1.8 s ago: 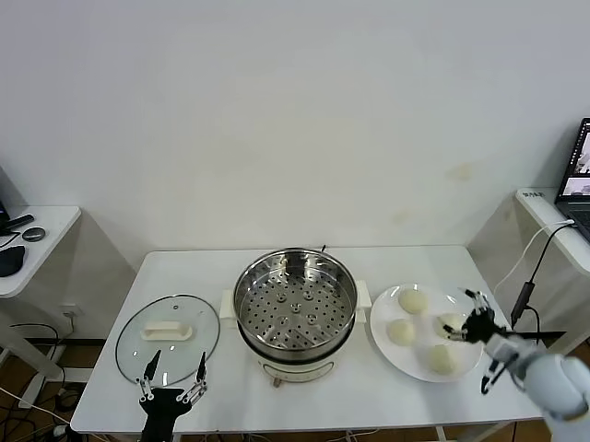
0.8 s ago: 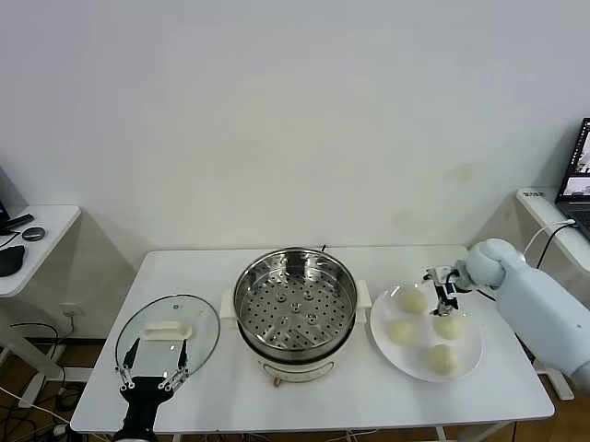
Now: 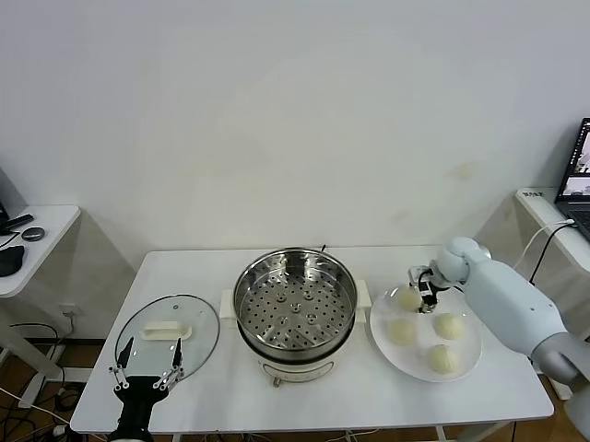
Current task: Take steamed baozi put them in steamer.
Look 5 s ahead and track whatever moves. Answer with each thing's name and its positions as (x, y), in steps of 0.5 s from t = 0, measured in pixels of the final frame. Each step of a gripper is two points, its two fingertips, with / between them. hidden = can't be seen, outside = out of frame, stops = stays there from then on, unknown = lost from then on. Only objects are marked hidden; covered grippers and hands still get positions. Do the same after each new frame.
white baozi: (411, 298) (379, 276) (346, 254) (314, 244) (289, 274) stops
robot's left gripper: (131, 336)/(177, 337) (131, 336)/(177, 337) (130, 330)/(177, 332) (121, 325)/(169, 325) (120, 323)/(168, 323) (117, 323)/(166, 322) (116, 321)/(165, 321) (112, 318)/(162, 317) (110, 319)/(160, 317) (103, 321)/(153, 319) (100, 322)/(150, 319)
robot's right gripper: (410, 291)/(417, 313) (411, 287)/(417, 304) (377, 230)/(386, 250) (293, 244)/(312, 260) (281, 275)/(303, 282) (282, 279)/(307, 284) (278, 261)/(311, 275) (363, 252)/(385, 284) (415, 297)/(429, 331) (410, 315)/(422, 347) (398, 320)/(407, 348)

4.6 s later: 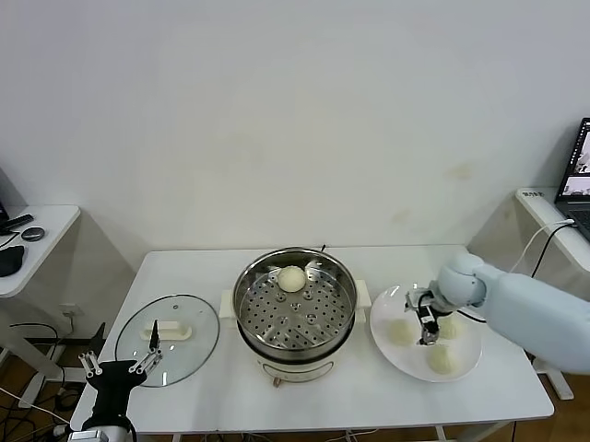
white baozi: (402, 331) (401, 330) (406, 303) (354, 263) (301, 271) (262, 299) (259, 304) stops
robot's left gripper: (102, 322)/(153, 319) (100, 322)/(151, 319) (104, 318)/(154, 316) (115, 313)/(163, 312) (110, 310)/(159, 309) (106, 311)/(155, 310) (103, 311)/(153, 309) (113, 309)/(161, 309) (117, 312)/(165, 312) (112, 315)/(161, 315) (110, 316)/(159, 316)
robot's right gripper: (406, 316)/(417, 348) (397, 322)/(405, 346) (405, 301)/(411, 319) (359, 239)/(363, 260) (292, 265)/(297, 287) (262, 292)/(267, 312) (262, 287)/(270, 319) (335, 267)/(348, 301) (431, 312)/(448, 348) (450, 336)/(465, 372) (443, 343)/(457, 377)

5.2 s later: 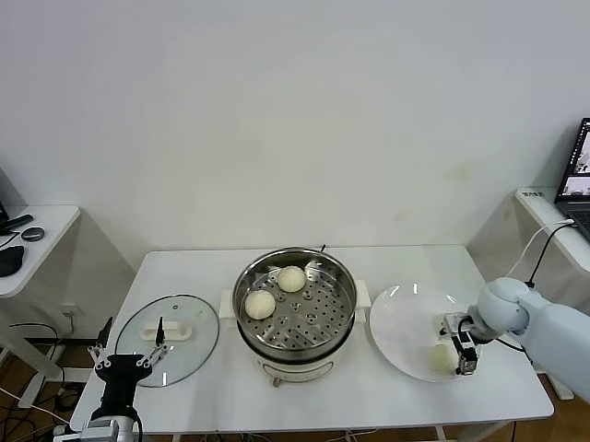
white baozi: (442, 358) (441, 355) (390, 316) (340, 277) (319, 286) (306, 307) (293, 328) (290, 332) stops
robot's left gripper: (110, 316)/(158, 316) (108, 315)/(157, 314) (107, 309)/(157, 309) (103, 306)/(153, 306) (93, 306)/(144, 304) (88, 307)/(140, 305) (90, 305)/(142, 302) (96, 301)/(147, 300) (101, 302)/(152, 302) (97, 307)/(148, 306) (95, 308)/(146, 307)
robot's right gripper: (440, 344)/(453, 378) (438, 352)/(445, 372) (434, 313)/(440, 332) (345, 256)/(356, 275) (283, 304)/(303, 315) (281, 332)/(303, 336) (278, 310)/(316, 318) (358, 248)/(382, 277) (441, 286)/(454, 319) (453, 307)/(463, 339) (447, 316)/(454, 339)

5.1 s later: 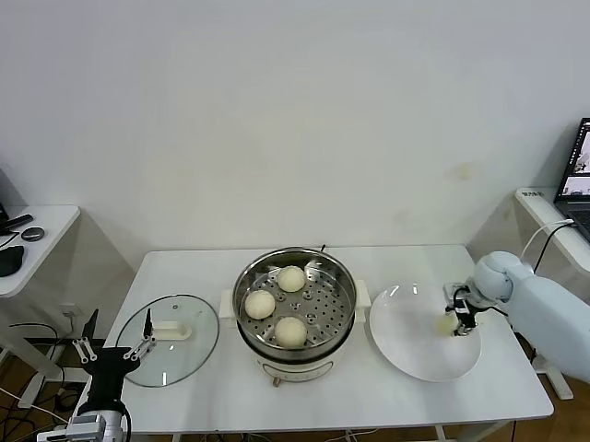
white baozi: (448, 323) (445, 303) (368, 265) (326, 282) (321, 295) (324, 302) stops
robot's left gripper: (95, 308)/(146, 307) (99, 305)/(150, 305) (112, 301)/(161, 302) (112, 299)/(161, 299) (109, 300)/(158, 299) (107, 300)/(157, 299) (113, 298)/(162, 298) (116, 301)/(164, 301) (121, 306)/(169, 308) (129, 315)/(164, 332) (164, 324)/(171, 346)
robot's right gripper: (447, 318)/(453, 338) (444, 298)/(448, 314) (368, 247)/(373, 265) (325, 276)/(329, 295) (325, 297)/(329, 315) (324, 291)/(329, 315) (323, 260)/(325, 297) (335, 203)/(316, 240) (394, 226)/(358, 249) (469, 301)/(426, 309) (489, 327)/(445, 330)

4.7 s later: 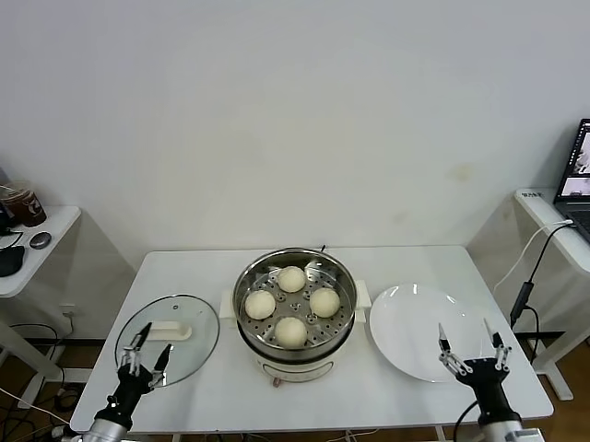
glass lid with cream handle: (168, 340) (168, 340) (168, 340) (167, 340) (155, 337) (138, 320) (151, 298) (207, 296) (263, 294) (290, 295) (294, 298)
robot's left gripper: (150, 321)/(171, 342) (164, 318)/(168, 339) (163, 303)/(164, 324) (161, 302)/(162, 315) (155, 307)/(156, 310) (123, 291)/(124, 294) (136, 247)/(138, 250) (219, 240)/(220, 244) (271, 248)/(272, 251) (285, 253)/(285, 257) (291, 258)/(291, 261)
robot's right gripper: (480, 315)/(436, 320) (492, 330)/(447, 332) (493, 333)/(448, 335) (489, 335)/(444, 337) (481, 338)/(437, 342) (468, 343)/(426, 349) (453, 348)/(414, 356) (438, 352)/(400, 359) (431, 354)/(393, 363) (426, 356)/(389, 365) (426, 357)/(389, 366)

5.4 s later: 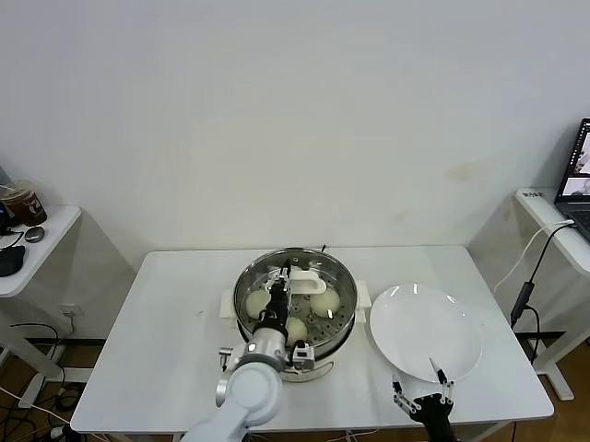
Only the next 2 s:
robot's left gripper: (291, 259)/(291, 264) (286, 260)/(298, 282) (245, 292)/(286, 316) (170, 355)/(215, 359) (159, 389)/(203, 390)
robot's right gripper: (426, 357)/(389, 366) (424, 357)/(387, 368) (423, 356)/(385, 367) (425, 362)/(388, 372) (415, 373)/(378, 383)

